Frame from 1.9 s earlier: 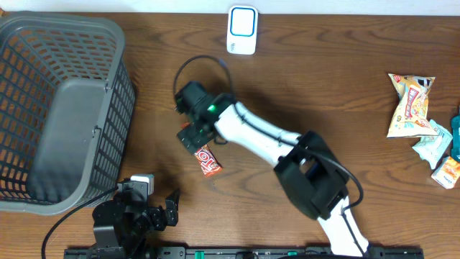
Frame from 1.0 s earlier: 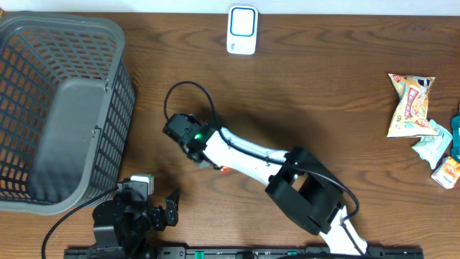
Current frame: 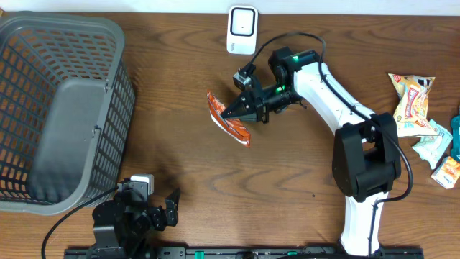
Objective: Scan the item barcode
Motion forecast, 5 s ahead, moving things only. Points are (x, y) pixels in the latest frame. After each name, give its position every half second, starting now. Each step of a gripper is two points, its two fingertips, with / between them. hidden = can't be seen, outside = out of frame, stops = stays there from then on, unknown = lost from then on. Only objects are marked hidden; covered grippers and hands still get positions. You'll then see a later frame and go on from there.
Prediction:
red candy bar: (228, 120) (229, 121) (229, 118) (229, 115) (232, 100) (245, 36) (245, 9) (246, 16) (294, 41) (352, 69) (388, 86)
yellow snack bag: (411, 106) (411, 106) (411, 106) (411, 106) (411, 106) (411, 106) (411, 106) (411, 106) (411, 106) (416, 108) (422, 111)
robot's right gripper: (222, 117)/(222, 117) (222, 117)/(222, 117) (222, 117)/(222, 117) (226, 123)/(226, 123) (221, 102)/(221, 102) (238, 33)/(238, 33) outside (239, 0)/(239, 0) (289, 35)/(289, 35) (369, 73)/(369, 73) (388, 74)/(423, 85)

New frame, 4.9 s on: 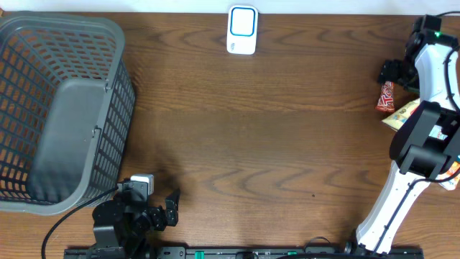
robot's left gripper: (144, 187)/(178, 191) (144, 187)/(178, 191) (144, 187)/(178, 191) (144, 187)/(178, 191) (144, 187)/(178, 191) (144, 187)/(178, 191) (144, 187)/(178, 191) (144, 187)/(178, 191) (144, 187)/(178, 191) (136, 162)/(173, 168) (123, 146)/(161, 148)
robot's right gripper: (388, 82)/(422, 93) (411, 47)/(457, 66) (435, 97)/outside (422, 162)/outside (390, 167)/(445, 171) (367, 137)/(411, 143) (352, 142)/(390, 149) (347, 146)/(384, 153) stops

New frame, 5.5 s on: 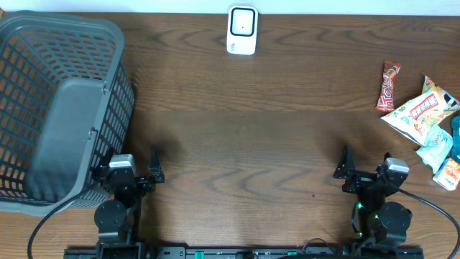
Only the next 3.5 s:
robot's left gripper: (114, 149)/(152, 146) (118, 149)/(155, 146) (123, 148)/(161, 148) stops

